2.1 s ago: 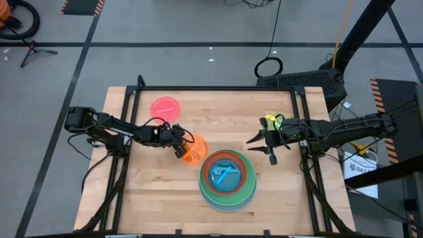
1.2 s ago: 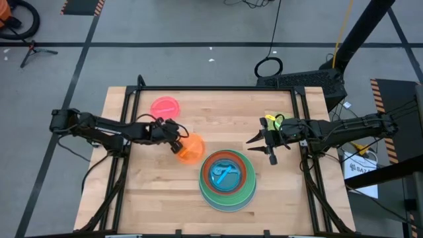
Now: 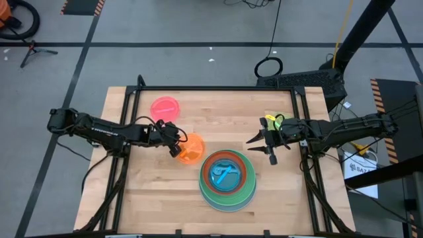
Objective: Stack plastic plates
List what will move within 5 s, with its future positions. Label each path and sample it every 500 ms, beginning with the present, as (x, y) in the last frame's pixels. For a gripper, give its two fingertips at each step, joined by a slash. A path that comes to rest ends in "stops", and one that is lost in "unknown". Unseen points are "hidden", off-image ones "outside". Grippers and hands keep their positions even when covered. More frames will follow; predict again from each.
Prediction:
robot's right gripper: (247, 149)/(246, 143) (247, 149)/(246, 144) (240, 144)/(240, 139) stops

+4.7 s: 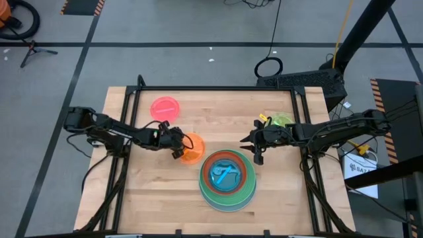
robot's left gripper: (180, 135)/(183, 140) (179, 135)/(182, 140) (178, 135)/(181, 141) (178, 135)/(181, 140) (178, 137)/(180, 140) (177, 137)/(178, 140) (177, 138)/(178, 141) (174, 153)/(175, 156) (170, 143)/(172, 144) (169, 144)/(174, 147) (165, 142)/(172, 146)
robot's right gripper: (240, 147)/(240, 142) (240, 147)/(240, 142) (240, 147)/(240, 142) (240, 147)/(240, 142) (240, 147)/(240, 142) (240, 147)/(240, 142) (239, 146)/(239, 141) (237, 142)/(238, 137) (239, 132)/(240, 127) stops

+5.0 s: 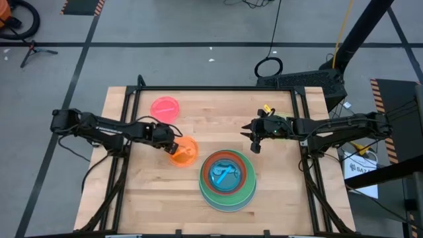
orange translucent plastic plate: (182, 151) (183, 151) (184, 150) (184, 143) (198, 149) (213, 155) (219, 164) (221, 171) (223, 173) stops
robot's left gripper: (165, 142)/(172, 146) (169, 143)/(173, 145) (172, 142)/(172, 142) (172, 133)/(173, 133) (186, 124)/(187, 124) (203, 139)/(203, 139) (209, 150)/(209, 150) (210, 152)/(212, 155) (208, 148)/(210, 153) (199, 141)/(199, 146) (191, 138)/(191, 143)

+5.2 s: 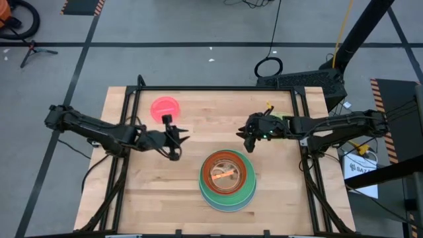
light green translucent plastic plate: (280, 126) (280, 126) (280, 126) (280, 126) (280, 127) (280, 128) (279, 126) (274, 124) (244, 140) (224, 156) (219, 174)
robot's left gripper: (189, 131)/(190, 137) (181, 125)/(182, 130) stops
robot's right gripper: (237, 134)/(239, 131) (254, 134)/(258, 131) (267, 136)/(270, 133) (268, 134)/(272, 131) (265, 134)/(268, 132) (266, 134)/(269, 132) (268, 133)/(268, 133) (264, 131)/(264, 131) (242, 135)/(242, 135) (227, 174)/(227, 174) (225, 188)/(225, 188)

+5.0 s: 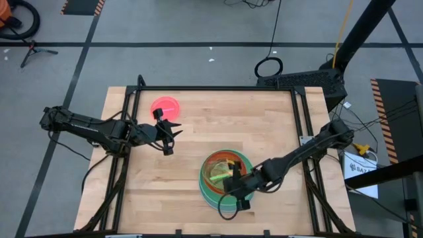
robot's left gripper: (181, 125)/(183, 130) (181, 125)/(183, 130) (181, 125)/(183, 130) (181, 125)/(183, 130) (181, 123)/(184, 127) (174, 120)/(178, 122) (171, 117)/(175, 119) stops
robot's right gripper: (225, 188)/(225, 188) (229, 189)/(229, 187) (232, 188)/(232, 181) (235, 171)/(235, 165) (241, 149)/(242, 143) (251, 146)/(251, 140) stops

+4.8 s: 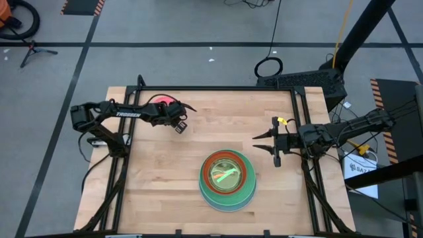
pink translucent plastic plate: (165, 110) (165, 110) (166, 110) (165, 109) (165, 112) (179, 117) (200, 135) (219, 160) (223, 167) (223, 171) (223, 174)
robot's left gripper: (174, 116)/(177, 119) (173, 117)/(176, 120) (172, 119)/(175, 122) (173, 119)/(175, 121) (172, 122)/(172, 122) (181, 125)/(181, 125) (204, 149)/(204, 149) (216, 174)/(216, 174) (222, 184)/(222, 184) (223, 187)/(223, 188) (223, 184)/(223, 189)
robot's right gripper: (253, 145)/(253, 139) (253, 145)/(253, 139) (253, 144)/(253, 138) (253, 144)/(253, 138) (253, 144)/(253, 138) (257, 142)/(257, 136) (259, 142)/(259, 136) (259, 142)/(259, 136) (259, 141)/(259, 135) (262, 139)/(262, 133) (263, 139)/(263, 132)

